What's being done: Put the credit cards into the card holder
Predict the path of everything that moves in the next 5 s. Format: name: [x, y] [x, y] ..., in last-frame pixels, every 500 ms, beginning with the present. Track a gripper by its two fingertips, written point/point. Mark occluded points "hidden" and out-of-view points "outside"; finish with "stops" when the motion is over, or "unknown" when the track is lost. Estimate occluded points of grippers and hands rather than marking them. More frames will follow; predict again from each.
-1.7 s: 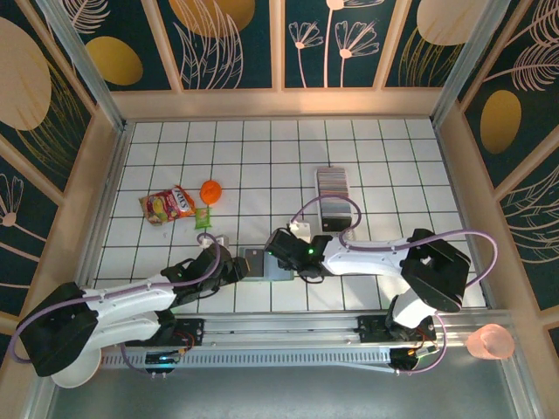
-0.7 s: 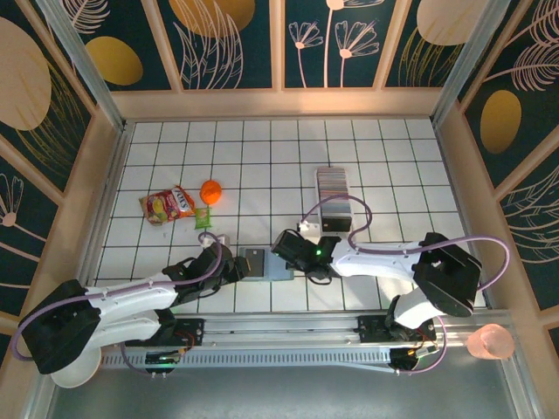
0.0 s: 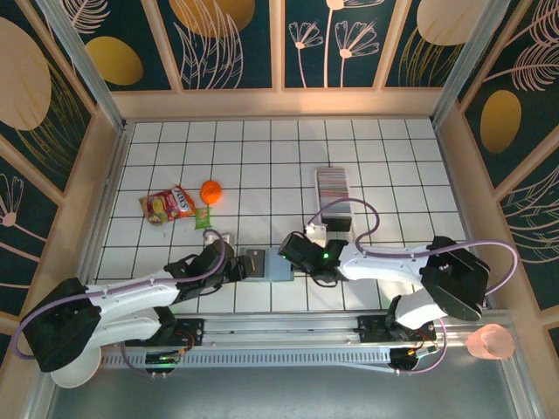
green card holder: [266, 264] [268, 264] [270, 264] [275, 264] [280, 262] stops
robot's left gripper: [238, 266]/[250, 264] [240, 266]/[251, 264] [241, 267]/[252, 264] [252, 261]/[261, 258] [267, 255]/[274, 252] [281, 259]/[286, 258] [281, 260]/[281, 260] [280, 260]/[280, 260] [279, 260]/[279, 260] [274, 263]/[274, 263] [275, 263]/[275, 263]
robot's right gripper: [306, 256]/[306, 256] [306, 256]/[306, 256] [305, 255]/[305, 255] [304, 257]/[304, 257] [302, 258]/[302, 258] [302, 258]/[302, 258] [299, 254]/[300, 254] [288, 255]/[288, 255] stops

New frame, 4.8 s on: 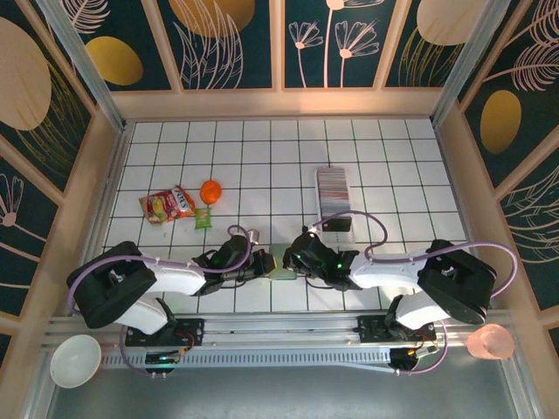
robot's left gripper: [275, 263]/[275, 263] [275, 263]/[275, 263] [275, 263]/[275, 263] [275, 263]/[275, 263] [274, 263]/[274, 263] [272, 264]/[272, 264] [257, 246]/[260, 245] [215, 232]/[241, 223] [175, 195]/[210, 187] [126, 205]/[157, 188] [136, 205]/[166, 194]
robot's right gripper: [287, 256]/[287, 256] [288, 255]/[288, 255] [286, 254]/[286, 254] [285, 255]/[285, 255] [284, 257]/[284, 257] [284, 261]/[284, 261] [285, 254]/[286, 255] [273, 232]/[290, 233] [292, 198]/[317, 188] [386, 182]/[415, 187] [378, 201]/[406, 203]

